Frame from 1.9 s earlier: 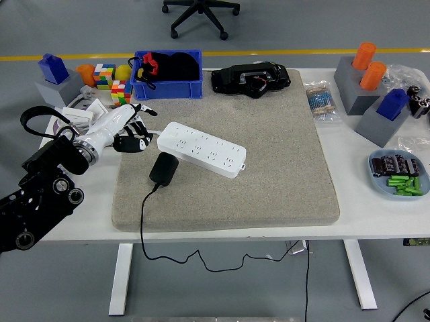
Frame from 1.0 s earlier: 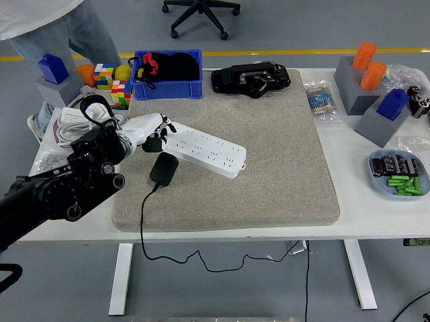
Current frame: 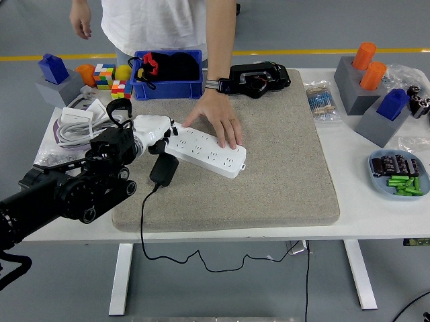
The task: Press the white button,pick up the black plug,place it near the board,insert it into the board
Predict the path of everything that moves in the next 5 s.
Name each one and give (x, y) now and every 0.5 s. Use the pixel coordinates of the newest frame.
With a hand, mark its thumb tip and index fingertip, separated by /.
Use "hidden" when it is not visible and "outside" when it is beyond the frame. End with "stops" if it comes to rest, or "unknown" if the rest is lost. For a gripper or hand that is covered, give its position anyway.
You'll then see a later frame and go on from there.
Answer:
white and black robot hand: (169, 132)/(177, 135) (167, 132)/(175, 135) (166, 134)/(175, 135) (180, 129)/(188, 127) (176, 144)/(177, 129) (183, 161)/(168, 135) (176, 178)/(159, 145) (175, 184)/(159, 150) (176, 185)/(161, 151) (175, 183)/(162, 152) (177, 181)/(165, 150)
human hand on the left: (89, 36)/(87, 39) (130, 32)/(129, 36) (138, 38)/(140, 40) (145, 37)/(143, 40) (146, 41)/(145, 45) stops
human hand on the right: (184, 126)/(222, 147) (187, 127)/(222, 146) (187, 127)/(223, 146) (190, 126)/(225, 145) (191, 128)/(231, 144) stops

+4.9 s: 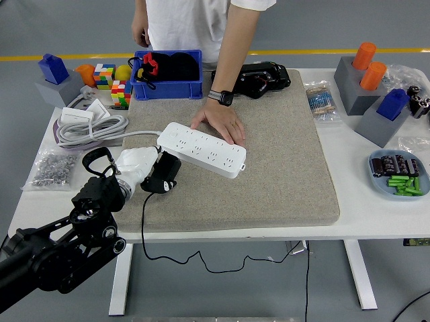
black plug adapter: (166, 168) (169, 160) (176, 145) (172, 148) (172, 145) (169, 148) (170, 149) (172, 148) stops
white and black robot hand: (177, 182)/(164, 152) (180, 174)/(167, 144) (188, 157)/(173, 128) (183, 159)/(169, 131) (183, 156)/(170, 128) (181, 159)/(168, 131) (180, 160)/(169, 132) (182, 159)/(172, 131) stops
human hand on the right: (192, 128)/(232, 144) (192, 128)/(232, 144) (192, 128)/(232, 144) (192, 128)/(231, 144) (191, 128)/(231, 144) (191, 128)/(231, 144) (191, 128)/(231, 144) (192, 128)/(231, 144) (192, 128)/(231, 144) (191, 129)/(226, 143) (192, 129)/(211, 141)

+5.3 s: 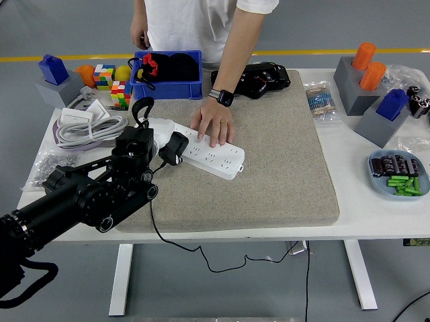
white and black robot hand: (182, 160)/(175, 131) (181, 161)/(174, 132) (182, 161)/(175, 132) (184, 160)/(175, 131) (191, 146)/(174, 118) (200, 124)/(173, 96) (183, 117)/(154, 95) (170, 120)/(142, 99) (165, 137)/(142, 114) (166, 150)/(152, 125) (173, 154)/(159, 129)
human hand on the right: (192, 128)/(200, 138) (185, 130)/(189, 139) (181, 130)/(182, 139) (181, 129)/(182, 138) (180, 128)/(180, 137) (179, 126)/(176, 137) (171, 117)/(166, 135) (164, 119)/(165, 138) (162, 118)/(166, 136) (168, 120)/(176, 138) (194, 131)/(220, 143)

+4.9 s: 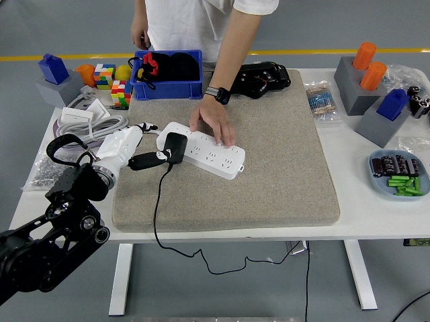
white and black robot hand: (171, 153)/(158, 127) (184, 158)/(164, 135) (193, 160)/(172, 137) (198, 161)/(178, 135) (202, 159)/(183, 133) (206, 157)/(187, 130) (203, 155)/(184, 128) (172, 105)/(153, 83) (99, 85)/(79, 71) (42, 85)/(21, 76) (33, 83)/(13, 74)
human hand on the left: (148, 44)/(146, 49) (148, 45)/(146, 49) (148, 45)/(146, 50) (148, 45)/(146, 50) (148, 45)/(146, 50) (149, 45)/(147, 50) (147, 45)/(144, 49) (138, 42)/(136, 46) outside outside outside
human hand on the right: (193, 130)/(218, 142) (198, 132)/(229, 144) (200, 133)/(233, 144) (200, 133)/(233, 144) (200, 133)/(233, 144) (200, 133)/(234, 144) (199, 133)/(232, 144) (192, 115)/(222, 130) (165, 43)/(182, 72) outside outside

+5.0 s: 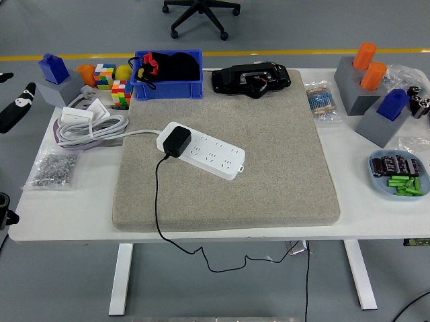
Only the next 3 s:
white and black robot hand: (33, 83)/(13, 74) (34, 82)/(13, 72) (35, 82)/(14, 71) (33, 78)/(12, 68) (34, 77)/(14, 65) (35, 79)/(16, 68) (40, 79)/(20, 68)

